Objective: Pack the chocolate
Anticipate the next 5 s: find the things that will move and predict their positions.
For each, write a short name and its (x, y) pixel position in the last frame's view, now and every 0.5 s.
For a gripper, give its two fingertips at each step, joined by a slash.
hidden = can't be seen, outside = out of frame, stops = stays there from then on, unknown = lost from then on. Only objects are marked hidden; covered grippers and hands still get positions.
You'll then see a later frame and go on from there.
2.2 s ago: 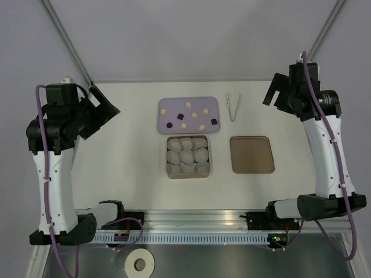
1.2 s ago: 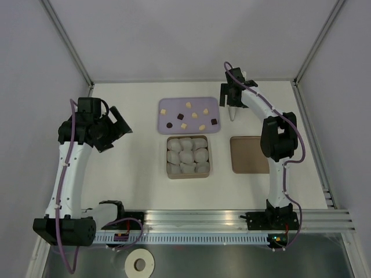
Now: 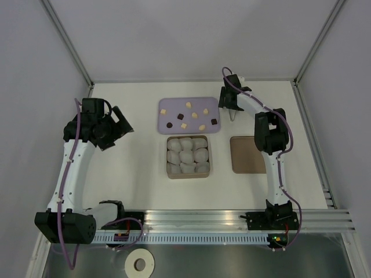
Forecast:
metal tongs: (233, 107) (233, 107) (233, 108) (234, 109) (234, 111) hidden (227, 103) (215, 98) (210, 98) (209, 101) (208, 102)
robot's left gripper: (115, 143)/(132, 130) (112, 144)/(130, 131) (111, 145)/(129, 132) (109, 142)/(127, 129) (109, 141)/(126, 128) (108, 143)/(126, 129) (107, 148)/(126, 135) (107, 151)/(125, 137) stops
robot's right gripper: (224, 107)/(238, 110) (226, 109)/(238, 112) (229, 110)/(237, 111) (230, 110)/(236, 111) (232, 114)/(238, 114) (233, 113)/(239, 113) (221, 111)/(226, 111) (211, 99)/(216, 98) (205, 102)/(210, 102) (205, 105)/(210, 104) (205, 107)/(210, 106)

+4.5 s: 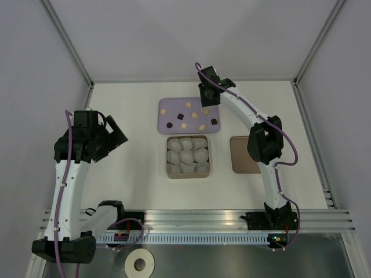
metal tongs: (209, 101) (208, 102) (208, 102) (209, 103) (210, 103) (210, 104) (210, 104) (212, 103) (208, 112) (201, 130) (204, 135)
white chocolate piece: (206, 111) (206, 111) (206, 111) (206, 112) (207, 112) (207, 112) (207, 112) (207, 111) (200, 119) (192, 136) (196, 141)
robot's right gripper: (205, 105)/(210, 104) (205, 107)/(210, 106) (205, 107)/(210, 106) (206, 110)/(211, 109) (206, 110)/(212, 109) (207, 110)/(211, 109) (207, 110)/(211, 109) (208, 108)/(211, 108) (206, 113)/(210, 112) (197, 139)/(201, 138) (199, 141)/(203, 140)

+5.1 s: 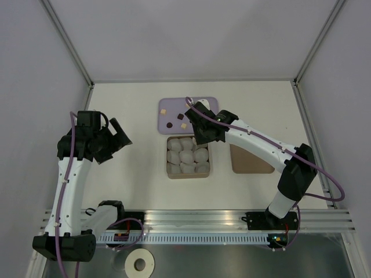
metal tongs: (204, 135) (204, 136) (205, 138) (205, 139) (205, 139) (205, 136) (199, 115) (198, 107) stops
robot's right gripper: (199, 141)/(203, 140) (200, 142)/(204, 141) (201, 144)/(205, 143) (201, 145)/(205, 144) (201, 145)/(206, 144) (201, 142)/(206, 141) (192, 114)/(197, 113) (195, 111)/(200, 110) (197, 114)/(202, 113) (195, 113)/(200, 111) (194, 113)/(198, 112)

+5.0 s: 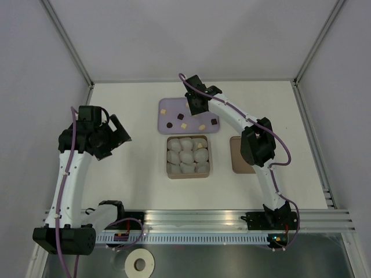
metal tongs: (197, 107) (199, 107) (197, 116) (194, 130) (192, 137) (192, 138) (191, 138) (192, 137) (193, 139) (192, 135) (191, 118)
white chocolate piece: (194, 115) (195, 114) (188, 121) (185, 136) (184, 144) (184, 144) (184, 144) (185, 144) (186, 145) stops
robot's right gripper: (194, 113)/(198, 112) (196, 112)/(200, 111) (193, 120)/(197, 119) (189, 142)/(193, 140) (187, 144)/(191, 143) (189, 144)/(193, 143) (188, 144)/(192, 143) (189, 143)/(193, 142) (189, 145)/(193, 144) (189, 145)/(194, 143) (186, 125)/(191, 124)

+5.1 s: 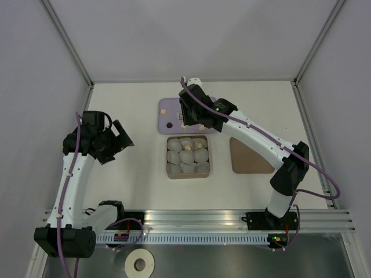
metal tongs: (190, 112) (193, 97) (191, 96) hidden hidden hidden hidden (191, 106) (183, 124) (184, 136) (183, 138)
white chocolate piece: hidden (188, 105) (188, 105) hidden hidden hidden hidden (184, 111) (173, 130) (174, 143) (174, 144)
robot's right gripper: (185, 118)/(190, 117) (190, 100)/(195, 99) (188, 99)/(194, 97) (189, 102)/(194, 100) (188, 102)/(193, 101) (189, 102)/(192, 101) (189, 104)/(193, 102) (189, 105)/(193, 104) (179, 131)/(183, 129) (177, 141)/(181, 139) (178, 141)/(182, 140)

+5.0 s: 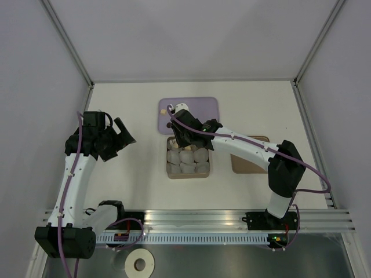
metal tongs: (183, 138) (183, 138) (182, 139) (182, 140) (184, 137) (195, 125) (213, 115) (216, 112) stops
robot's left gripper: (117, 153)/(134, 141) (118, 155)/(135, 143) (117, 154)/(134, 142) (117, 154)/(134, 142) (117, 154)/(134, 142) (119, 155)/(136, 142) (129, 156)/(146, 144) (140, 155)/(158, 145) stops
robot's right gripper: (178, 141)/(182, 140) (178, 142)/(182, 140) (177, 142)/(181, 141) (177, 144)/(182, 141) (178, 142)/(182, 140) (188, 128)/(193, 127) (214, 114)/(218, 114) stops

